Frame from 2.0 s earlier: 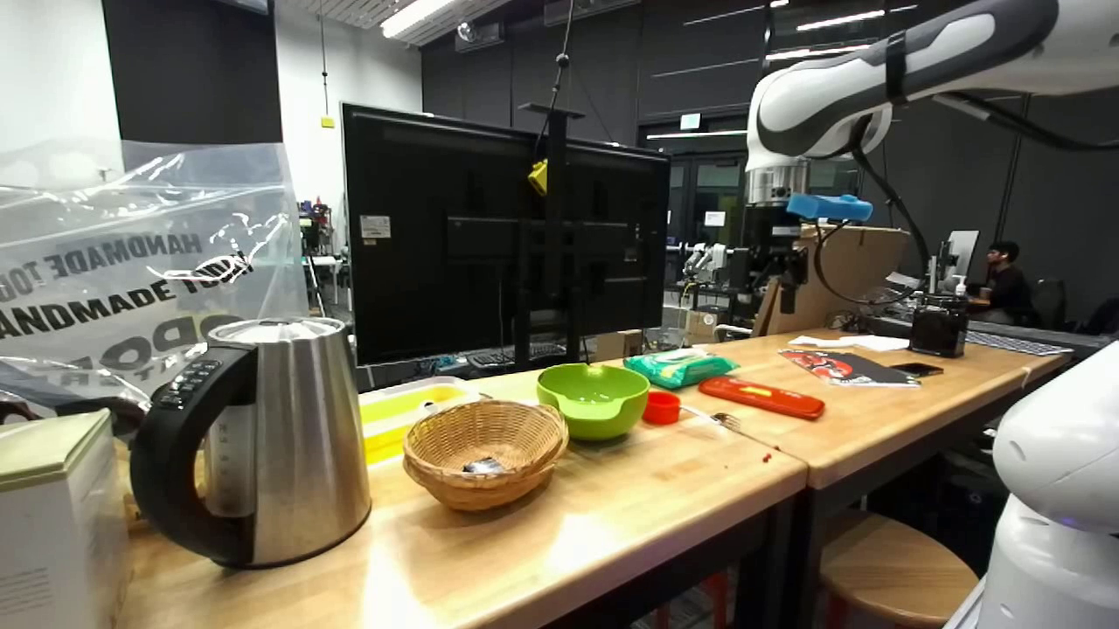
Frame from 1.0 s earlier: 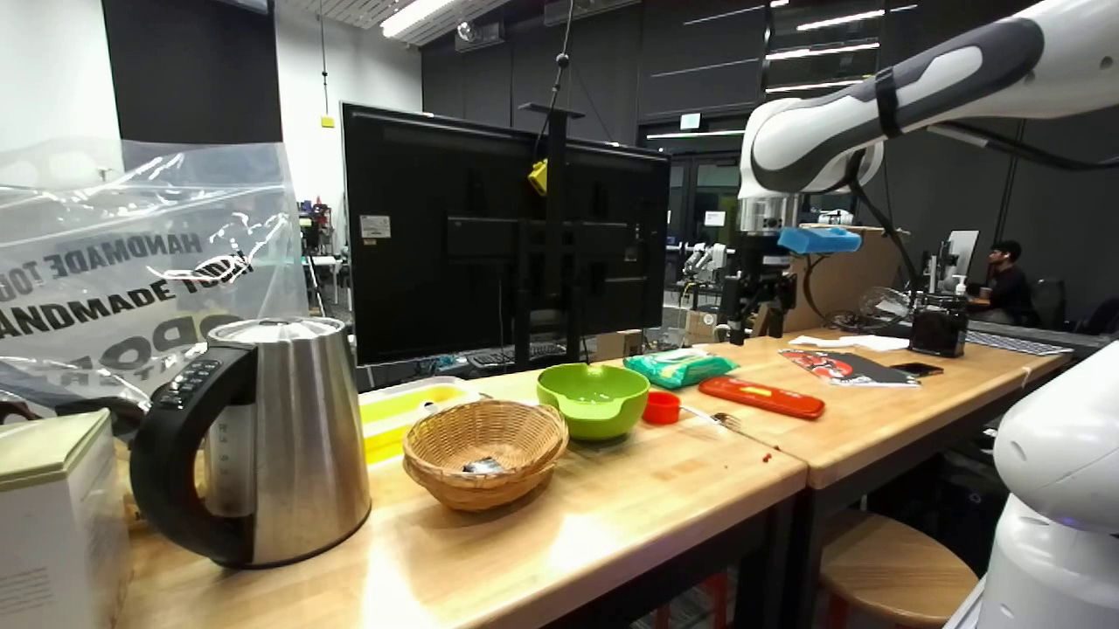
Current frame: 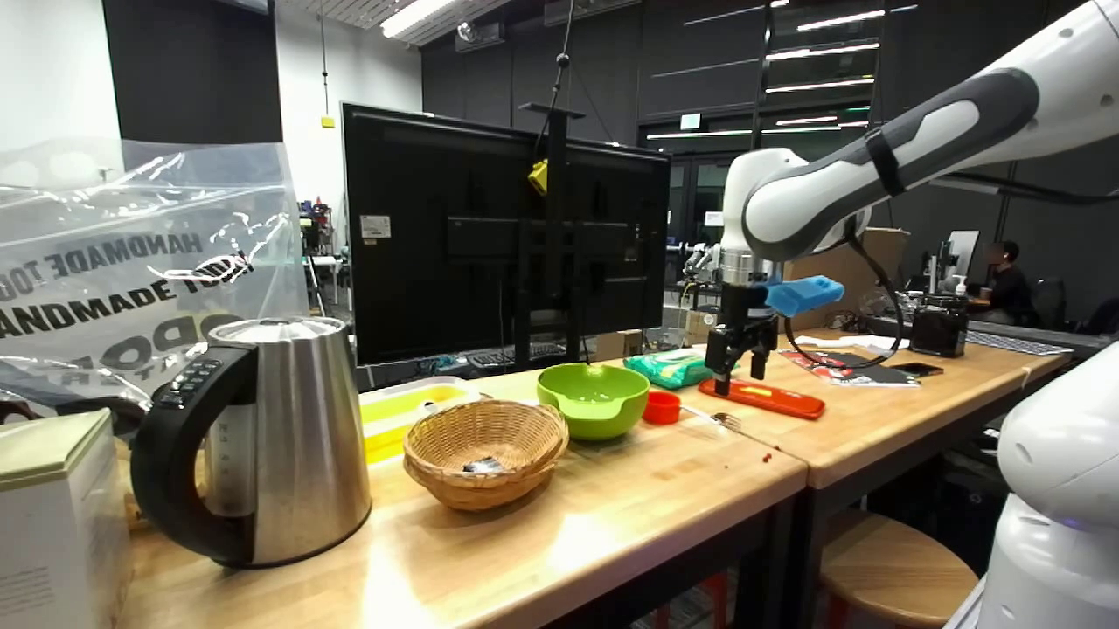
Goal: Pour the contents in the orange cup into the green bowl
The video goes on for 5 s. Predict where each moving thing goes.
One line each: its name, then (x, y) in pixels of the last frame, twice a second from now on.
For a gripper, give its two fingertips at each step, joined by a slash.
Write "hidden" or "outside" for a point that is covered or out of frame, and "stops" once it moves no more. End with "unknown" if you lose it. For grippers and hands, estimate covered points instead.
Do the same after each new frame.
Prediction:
gripper: (755, 378)/(723, 392) (737, 380)/(702, 391) (732, 393)/(697, 401) (739, 405)/(710, 417) (739, 411)/(714, 425) (734, 410)/(710, 425) (730, 404)/(706, 418) (718, 399)/(694, 413) (711, 403)/(687, 417) stops

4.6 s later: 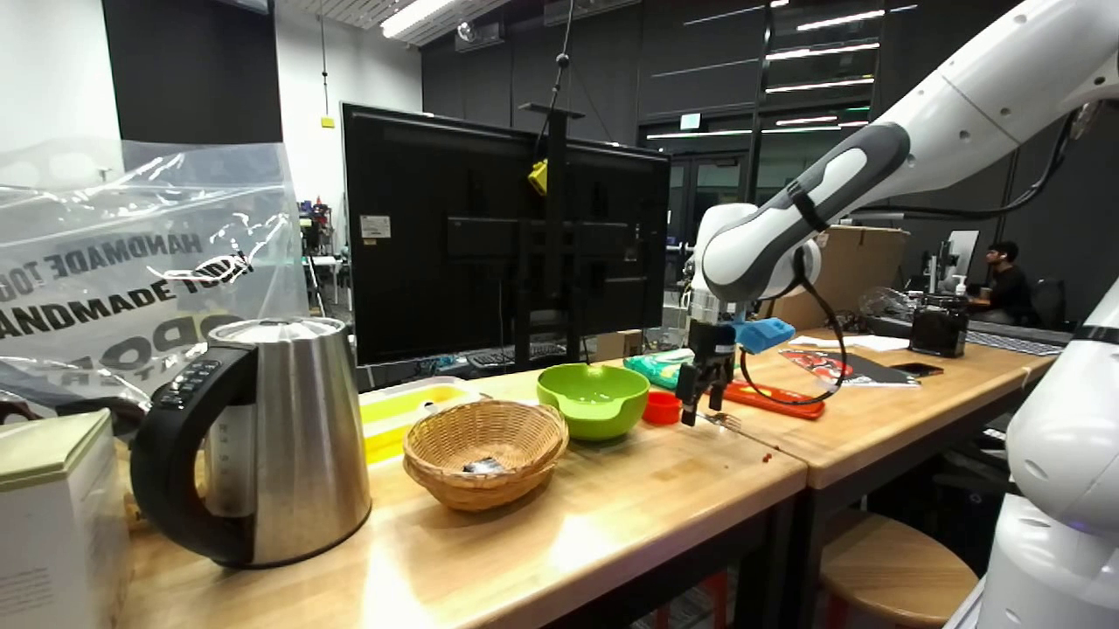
orange measuring cup: (664, 409) (664, 409) (664, 409) (664, 409) (664, 409) (665, 409) (666, 409) (666, 407) (666, 397) (669, 382) (659, 368)
gripper: (713, 409)/(689, 423) (714, 411)/(690, 424) (712, 408)/(688, 421) (708, 407)/(684, 420) (701, 410)/(683, 421) (694, 417)/(689, 419) (694, 417)/(690, 419) (694, 414)/(690, 416) (693, 404)/(689, 406) (698, 390)/(694, 393) (699, 363)/(695, 366)

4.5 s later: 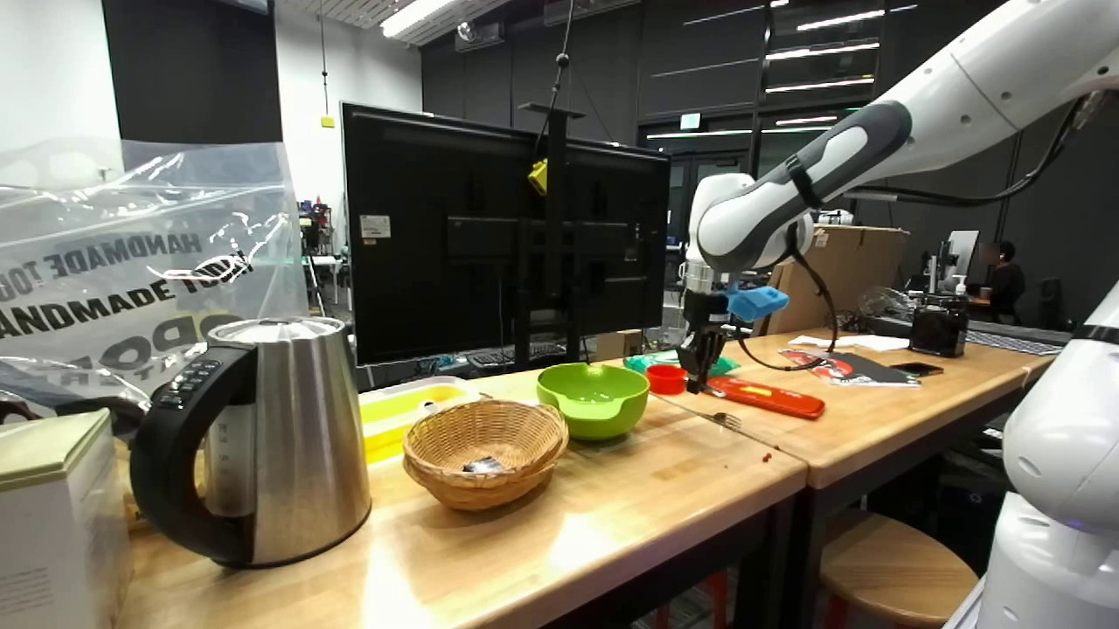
orange measuring cup: (670, 381) (658, 367) (647, 352) (637, 343) (633, 355) (630, 348) (627, 359) (626, 361) (626, 357) (624, 353) (621, 349)
gripper: (698, 389)/(694, 391) (699, 361)/(695, 364) (685, 345)/(681, 348) (669, 349)/(665, 353) (666, 360)/(661, 365) (660, 351)/(656, 357) (660, 362)/(656, 369) (653, 365)/(650, 372) (659, 350)/(657, 358) stops

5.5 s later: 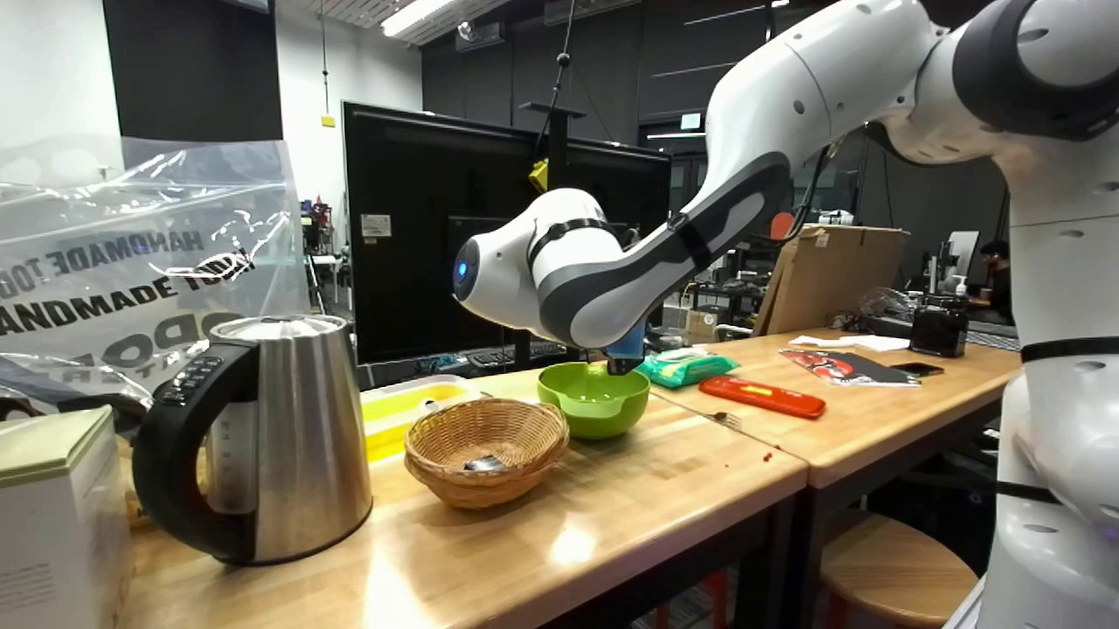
orange measuring cup: (619, 344) (615, 340) (616, 337) (615, 333) (611, 328) (608, 321) (608, 314) (612, 310) (614, 304) stops
gripper: (656, 341)/(656, 349) (645, 335)/(645, 344) (655, 332)/(655, 341) (659, 327)/(659, 336) (647, 329)/(648, 338) (636, 332)/(637, 341) (647, 322)/(648, 331) (650, 313)/(652, 322) (645, 309)/(648, 317) stops

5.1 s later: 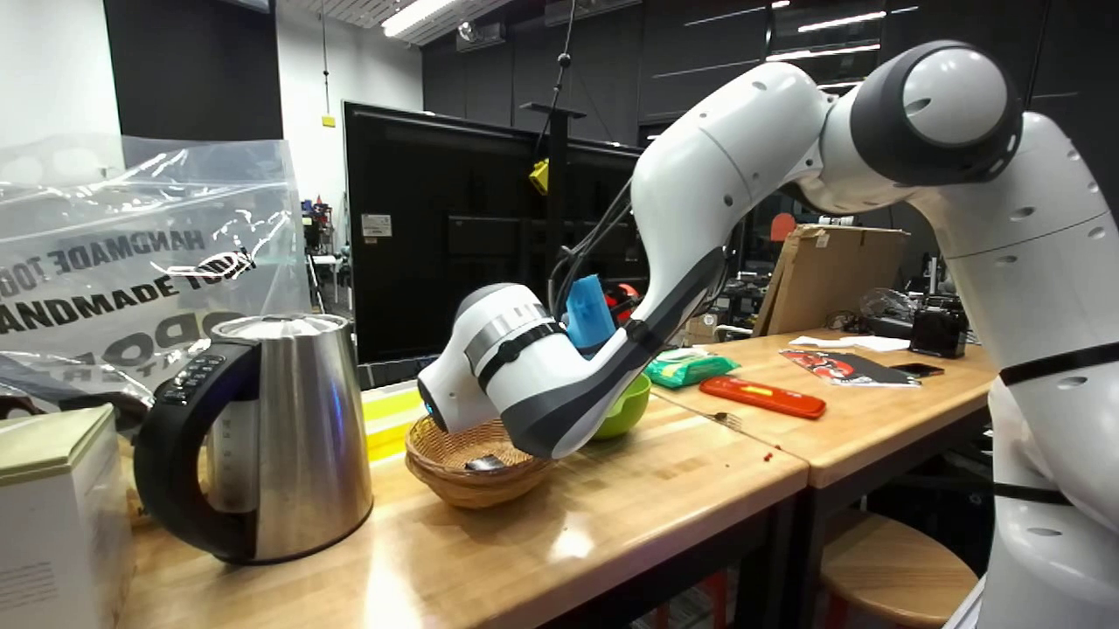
orange measuring cup: (619, 301) (621, 299) (622, 296) (622, 294) (614, 305) (603, 321) (621, 315) (674, 274) (672, 292) (662, 311) (624, 337)
wicker basket: (486, 453) (486, 453) (486, 453) (486, 453) (479, 456) (466, 471) (455, 466) stops
gripper: (647, 300)/(649, 309) (645, 295)/(648, 304) (648, 295)/(651, 303) (648, 290)/(651, 298) (646, 289)/(650, 297) (627, 318)/(631, 327) (654, 316)/(657, 325) (710, 267)/(709, 276) (721, 274)/(717, 282) (687, 307)/(680, 312) (650, 342)/(642, 344)

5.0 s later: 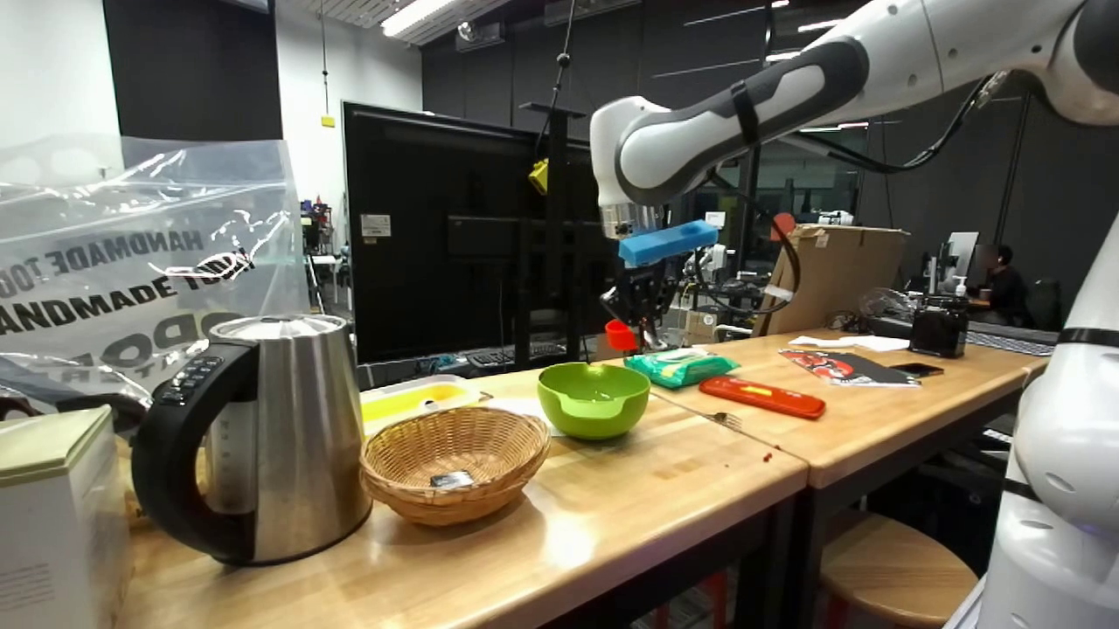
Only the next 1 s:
gripper: (650, 342)/(642, 344) (647, 363)/(639, 365) (660, 362)/(653, 364)

